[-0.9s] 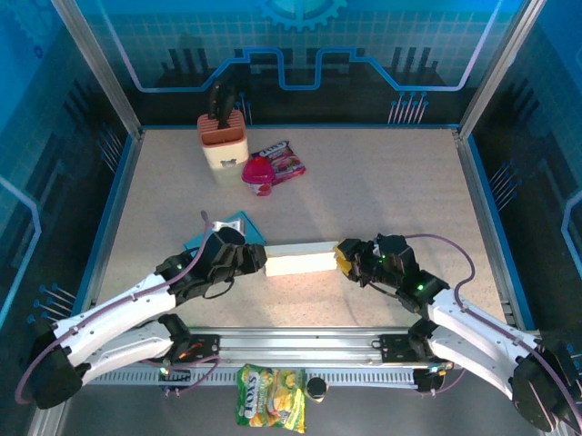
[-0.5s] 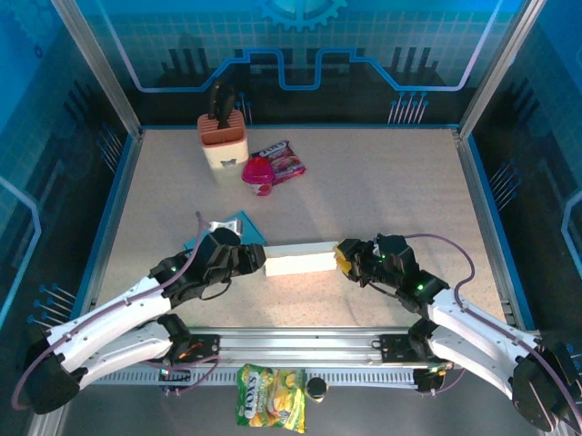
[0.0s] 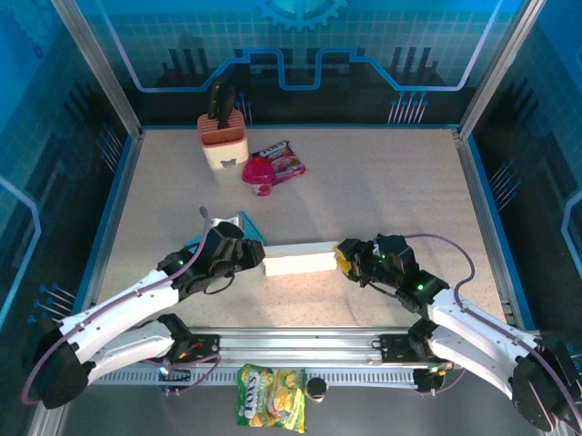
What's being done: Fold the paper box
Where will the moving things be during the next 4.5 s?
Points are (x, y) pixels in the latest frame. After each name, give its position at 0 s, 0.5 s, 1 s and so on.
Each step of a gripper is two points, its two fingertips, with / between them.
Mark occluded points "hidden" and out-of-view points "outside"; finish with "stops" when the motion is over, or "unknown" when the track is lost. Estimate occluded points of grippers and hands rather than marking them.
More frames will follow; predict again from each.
white paper box: (302, 258) (302, 258) (306, 255) (310, 253) stops
robot's left gripper: (255, 251)/(261, 250) (259, 252)/(263, 251) (274, 269)/(277, 269) (279, 292)/(285, 292) (249, 263)/(275, 258) (190, 228)/(221, 215) (163, 236)/(195, 227) (171, 215)/(202, 209) (183, 217)/(213, 214) (183, 203)/(213, 200)
robot's right gripper: (336, 248)/(338, 258) (338, 250)/(340, 259) (347, 250)/(350, 255) (359, 289)/(366, 295) (352, 254)/(376, 266) (390, 219)/(424, 227) (382, 220)/(414, 220) (382, 218)/(414, 216) (381, 204)/(413, 203) (380, 205)/(411, 203)

